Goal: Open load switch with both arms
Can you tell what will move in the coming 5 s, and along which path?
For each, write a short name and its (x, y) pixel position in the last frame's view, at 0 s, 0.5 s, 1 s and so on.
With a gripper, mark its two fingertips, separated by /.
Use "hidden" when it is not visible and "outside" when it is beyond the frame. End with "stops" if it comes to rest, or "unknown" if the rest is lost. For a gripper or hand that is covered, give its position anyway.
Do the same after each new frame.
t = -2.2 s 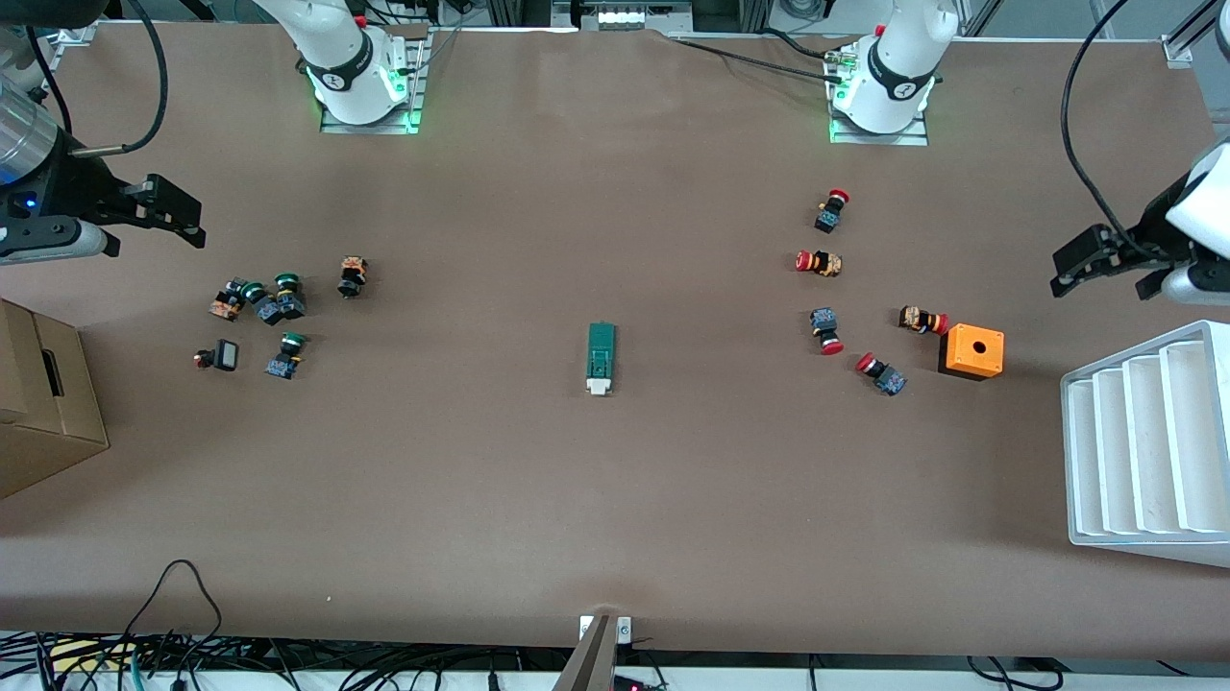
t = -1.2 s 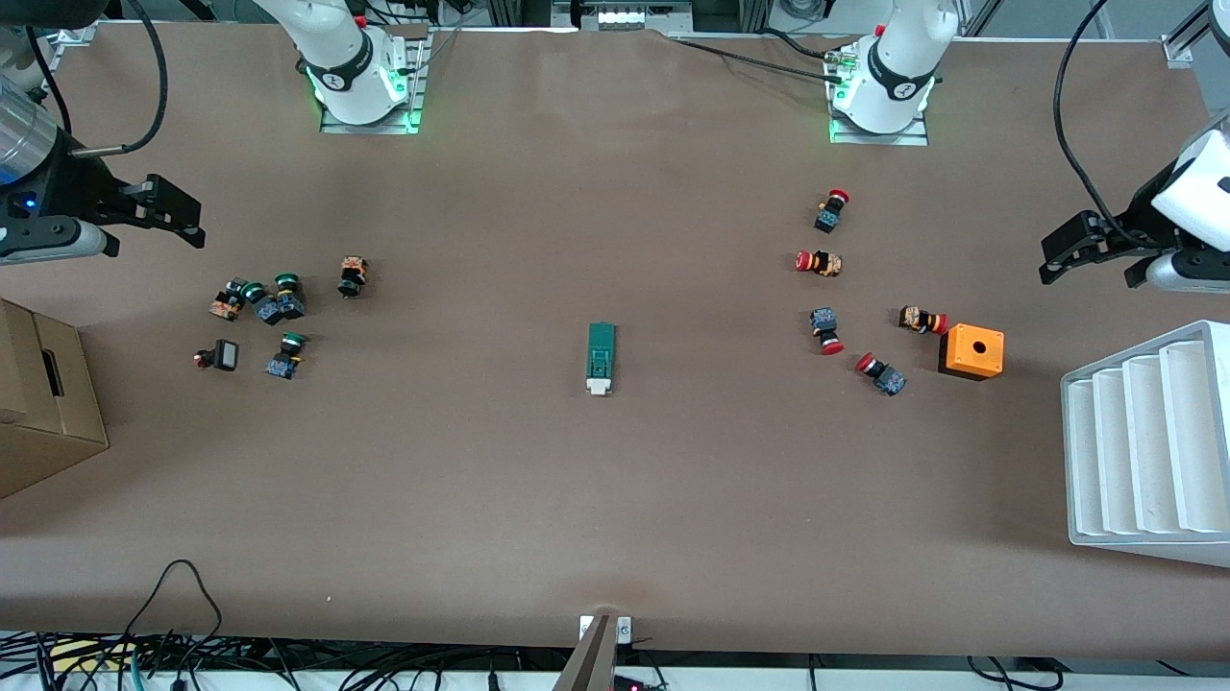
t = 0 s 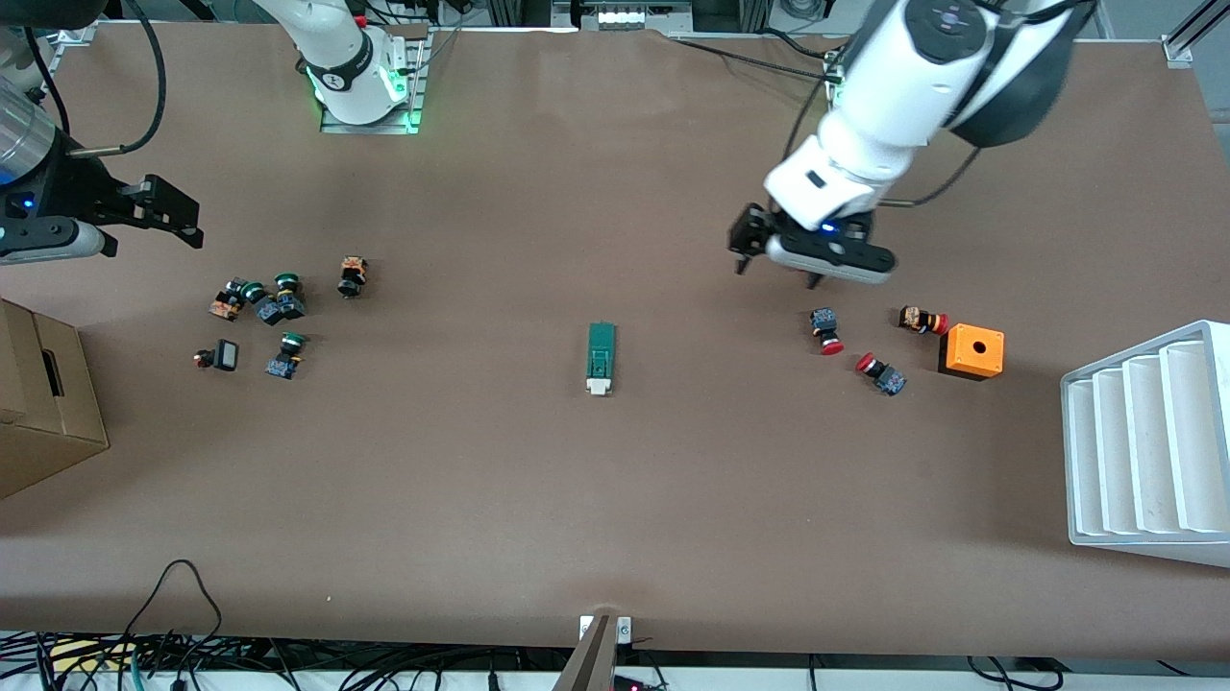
robot's left gripper: (737, 270)/(803, 283) (670, 254)/(733, 273) (632, 271)/(691, 283) (596, 279)/(651, 285) (578, 287)/(630, 294) (575, 309)/(625, 313) (575, 324)/(623, 327) (576, 327)/(624, 331) stops

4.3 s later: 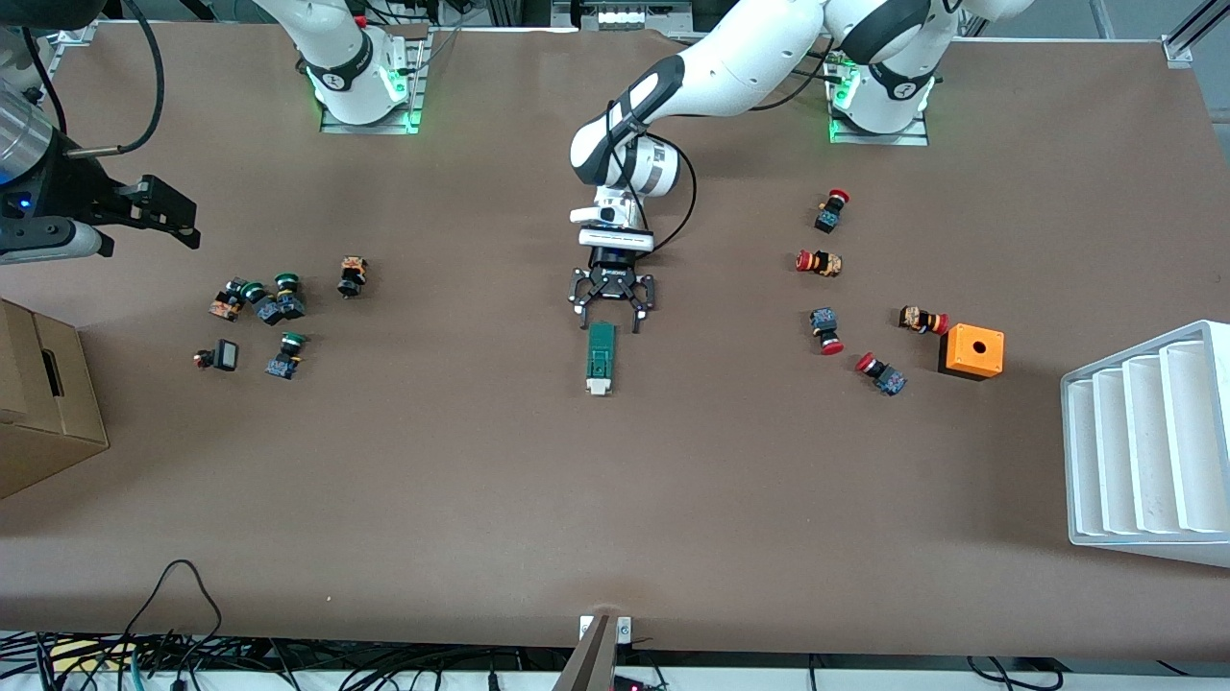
robot's right gripper: (116, 250)/(194, 243) (116, 250)/(194, 243) (116, 250)/(194, 243) (116, 250)/(194, 243) (115, 250)/(193, 243) (115, 250)/(193, 243) (120, 255)/(197, 248) (211, 328)/(278, 313) (356, 373)/(409, 388) (485, 382)/(514, 426) (569, 372)/(580, 406)

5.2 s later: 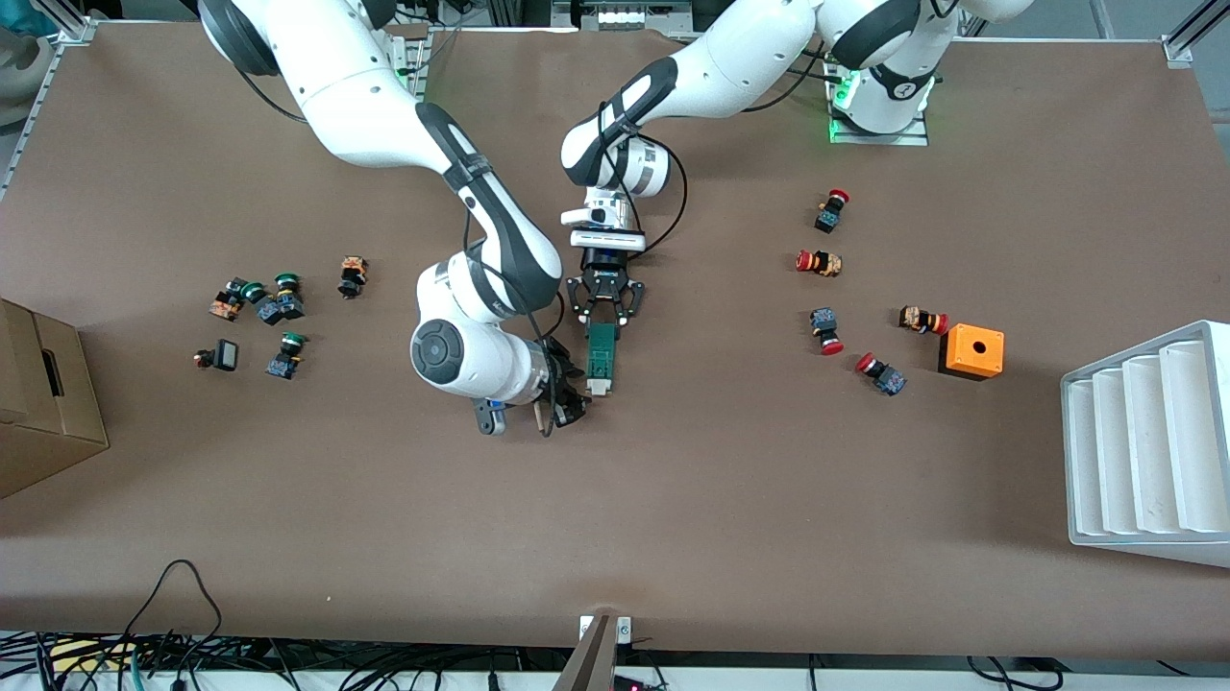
robot's right gripper: (579, 377)/(586, 402) (587, 384)/(592, 407) (591, 384)/(597, 411) (593, 380)/(599, 407) (599, 374)/(603, 401) (600, 373)/(603, 398) (601, 377)/(603, 398) (603, 378)/(604, 396) (603, 377)/(605, 395) (608, 369)/(610, 385) (610, 357)/(613, 373)

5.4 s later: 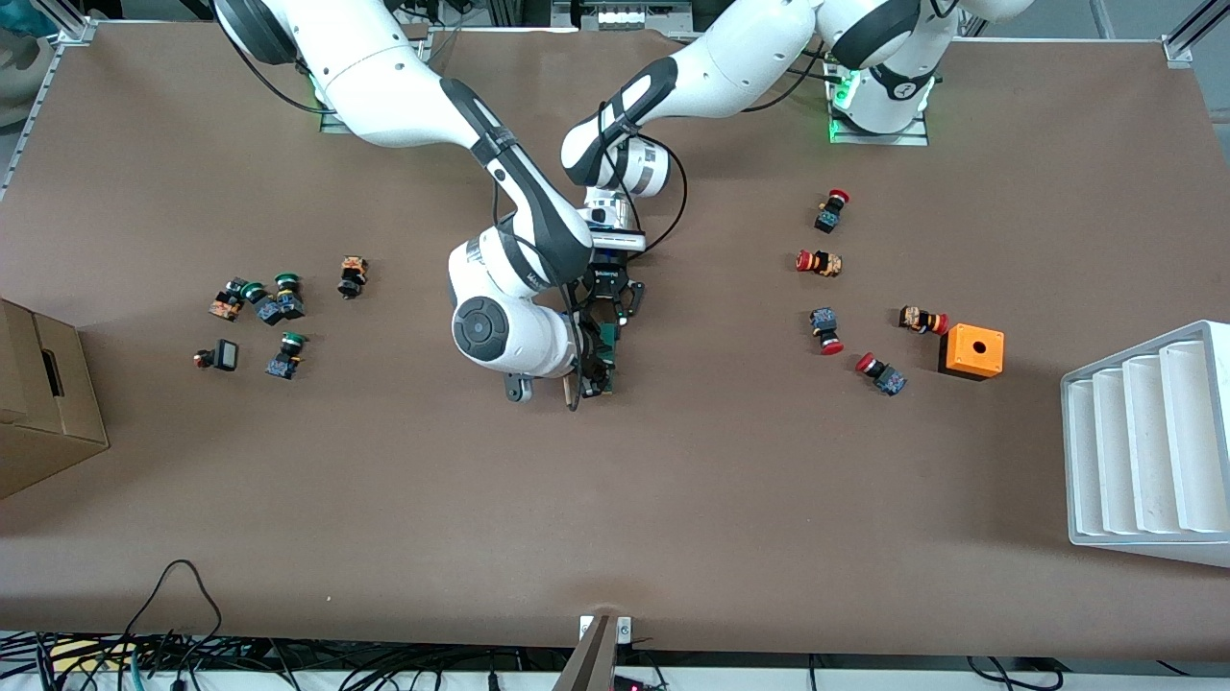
robot's left gripper: (588, 341)/(614, 342) (588, 340)/(614, 342) (588, 341)/(614, 342) (588, 341)/(614, 342) (588, 341)/(614, 342) (588, 341)/(614, 342) (588, 341)/(614, 342) (586, 340)/(616, 342) (574, 339)/(623, 341) (562, 328)/(613, 328) (576, 330)/(632, 325)
robot's right gripper: (607, 352)/(610, 368) (603, 345)/(606, 361) (602, 337)/(605, 353) (602, 329)/(606, 345) (601, 323)/(606, 338) (601, 323)/(605, 338) (601, 322)/(605, 338) (556, 316)/(571, 361) (390, 324)/(428, 364) (259, 300)/(316, 315) (139, 265)/(212, 261)

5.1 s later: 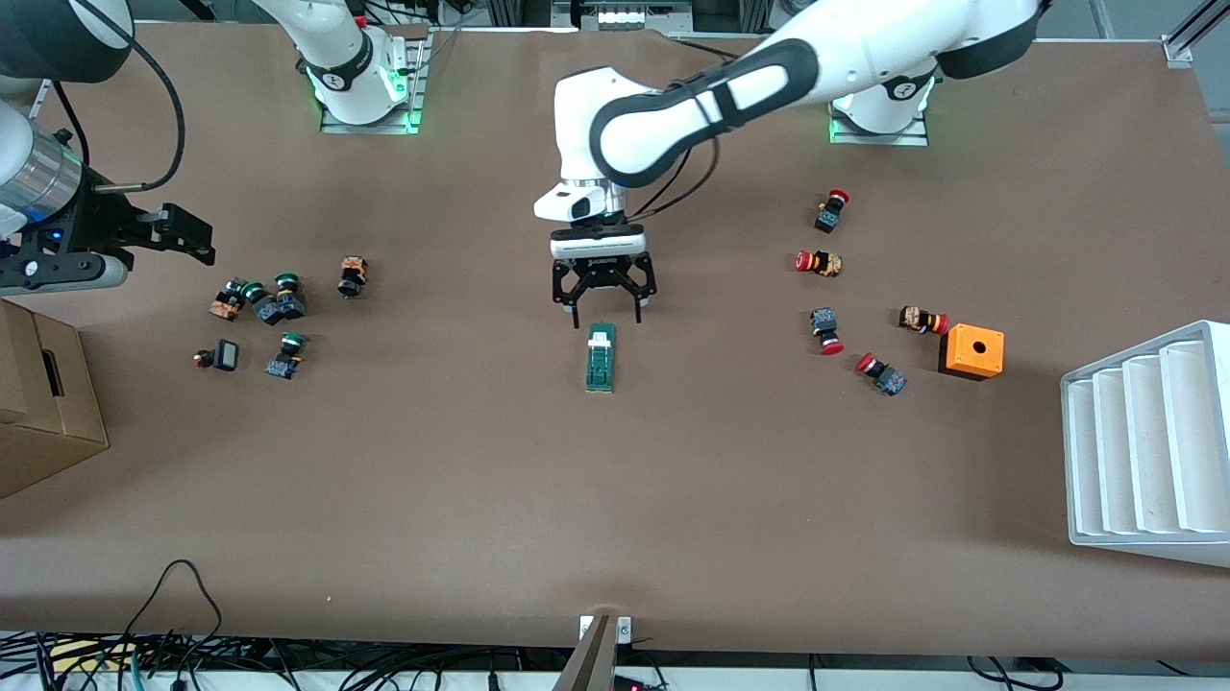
robot's left gripper: (579, 329)/(635, 324) (620, 316)/(680, 305) (705, 300)/(769, 284) (835, 308)/(901, 293) (942, 325)/(1011, 323) (1045, 321)/(1120, 328) (1061, 313)/(1148, 323) (1066, 291)/(1147, 303) (1048, 289)/(1127, 297) (1090, 260)/(1180, 269) (1087, 258)/(1177, 266)
robot's right gripper: (136, 264)/(210, 260) (123, 268)/(198, 259) (114, 265)/(191, 253) (112, 267)/(191, 255) (108, 267)/(187, 254) stops

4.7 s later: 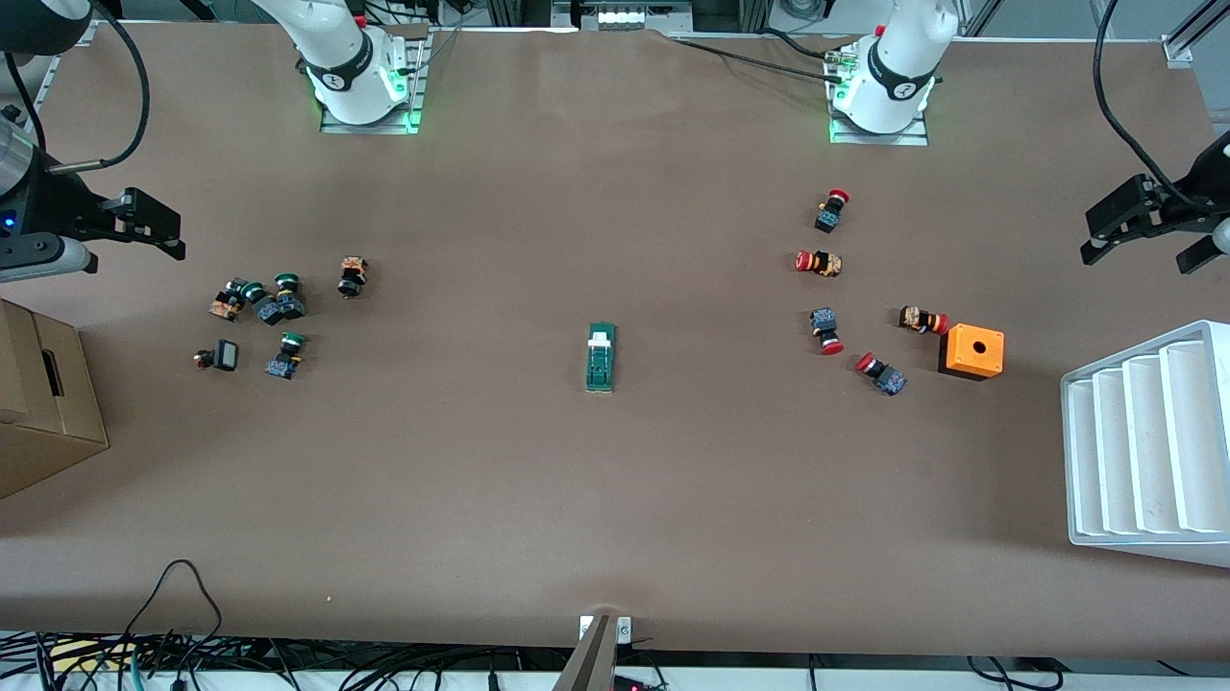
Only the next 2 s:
robot's left gripper: (1088, 258)/(1178, 266) (1089, 257)/(1179, 265) (1080, 243)/(1166, 247) (1058, 220)/(1141, 221) (1051, 215)/(1134, 216)

